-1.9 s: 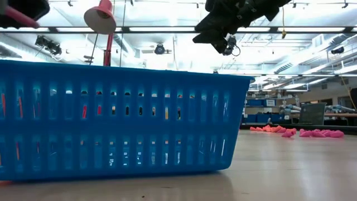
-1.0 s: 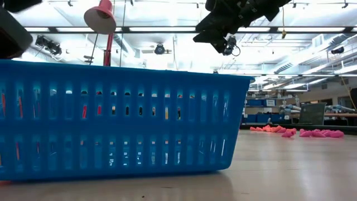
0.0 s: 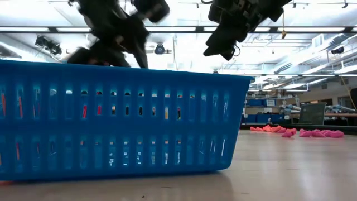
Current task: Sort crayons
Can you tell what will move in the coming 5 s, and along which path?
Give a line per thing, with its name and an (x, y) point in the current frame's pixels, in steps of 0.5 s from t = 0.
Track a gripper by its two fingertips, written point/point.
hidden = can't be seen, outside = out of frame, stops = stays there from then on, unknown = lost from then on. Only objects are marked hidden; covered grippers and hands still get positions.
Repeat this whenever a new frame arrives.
robot's left gripper: (139, 83)/(148, 76) (146, 114)/(154, 110) (154, 124)/(163, 121) (149, 123)/(158, 122) (146, 133)/(155, 133) (138, 137)/(144, 138) (140, 133)/(140, 133) (138, 110)/(142, 109) (178, 105)/(183, 103) (179, 110)/(179, 110) (179, 121)/(179, 121)
robot's right gripper: (207, 45)/(205, 54) (208, 51)/(207, 59) (205, 48)/(203, 56) (205, 48)/(204, 56) (205, 47)/(203, 55) (205, 48)/(203, 55) (205, 48)/(203, 55) (205, 48)/(204, 56) (226, 70)/(224, 75) (231, 72)/(229, 78) (227, 69)/(226, 75)

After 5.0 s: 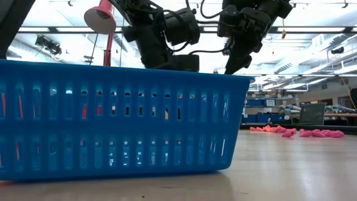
magenta crayon: hidden hidden hidden hidden hidden hidden hidden hidden hidden (84, 38) (38, 30)
robot's left gripper: (179, 121)/(179, 121) (184, 121)/(183, 121) (202, 110)/(205, 110) (206, 120)/(214, 120) (203, 130)/(211, 131) (197, 136)/(204, 137) (196, 140)/(197, 140) (195, 130)/(196, 130) (186, 97)/(187, 96) (136, 58)/(139, 56) outside
robot's right gripper: (227, 69)/(226, 75) (226, 69)/(225, 75) (229, 71)/(228, 77) (234, 62)/(234, 67) (236, 54)/(237, 60) (234, 53)/(234, 58) (233, 51)/(233, 57) (231, 50)/(231, 56) stops

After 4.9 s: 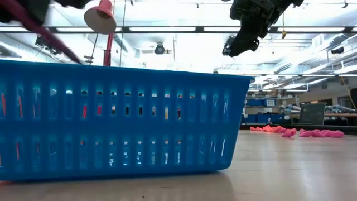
robot's left gripper: (27, 27)/(32, 23) outside outside outside outside outside (90, 66)/(102, 57) (171, 69)/(178, 63) (197, 73)/(204, 68) (215, 103)/(223, 98) (211, 108)/(220, 102)
robot's right gripper: (230, 50)/(230, 55) (230, 50)/(230, 55) (230, 50)/(230, 55) (230, 50)/(230, 55) (230, 49)/(229, 55) (227, 45)/(226, 51) (225, 41)/(224, 48) (224, 52)/(222, 59) (232, 69)/(233, 73) (245, 79)/(246, 82) (230, 71)/(231, 74)

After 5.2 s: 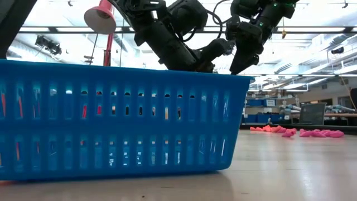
magenta crayon: hidden hidden hidden hidden (248, 136) (282, 136) (290, 136) stops
magenta crayon: hidden hidden hidden hidden hidden (262, 137) (281, 137) (289, 137) stops
robot's left gripper: (211, 107)/(220, 101) (211, 122)/(221, 118) (207, 124)/(217, 123) (208, 126)/(217, 125) (207, 138)/(215, 140) (204, 139)/(208, 140) (204, 135)/(205, 136) (183, 101)/(184, 101) (130, 42)/(131, 41) outside outside
robot's right gripper: (231, 71)/(232, 75) (231, 72)/(232, 76) (230, 72)/(231, 75) (228, 70)/(230, 74) (222, 65)/(224, 70) (261, 82)/(262, 85) (269, 89)/(270, 93) (270, 89)/(271, 93) (262, 86)/(262, 91) (247, 79)/(247, 85) (242, 77)/(242, 83)

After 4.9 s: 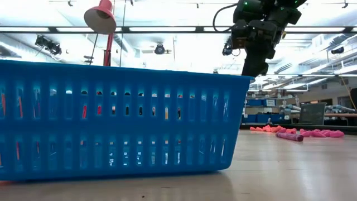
robot's left gripper: outside outside outside (15, 22)/(35, 11) (157, 32)/(168, 20) (202, 26)/(210, 14) (194, 17)/(200, 6) (193, 9)/outside (192, 15)/(198, 5) (178, 22)/(185, 12) (175, 21)/(180, 12)
robot's right gripper: (243, 77)/(243, 83) (243, 75)/(243, 82) (244, 75)/(243, 82) (251, 78)/(250, 85) (283, 89)/(284, 95) (327, 93)/(327, 98) (356, 108)/outside outside (356, 114)/outside outside outside

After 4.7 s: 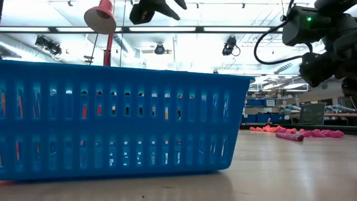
magenta crayon: (291, 136) (291, 136) (291, 136) (291, 136) (291, 136) (290, 136) (286, 136) (281, 136) (264, 127) (265, 124) (263, 124)
robot's left gripper: (179, 19)/(185, 8) (175, 21)/(179, 13) (180, 5)/outside (186, 9)/outside (186, 9)/outside (185, 9)/outside (180, 13)/(186, 3) (181, 6)/outside (188, 21)/(194, 12) (201, 48)/(208, 41) (205, 83)/(212, 76)
robot's right gripper: outside outside outside outside (308, 128)/(311, 132) (296, 140)/(300, 141) (296, 143)/(296, 142) (292, 139)/(292, 139) (277, 120)/(277, 121) (274, 114)/(273, 115) (272, 113)/(271, 114)

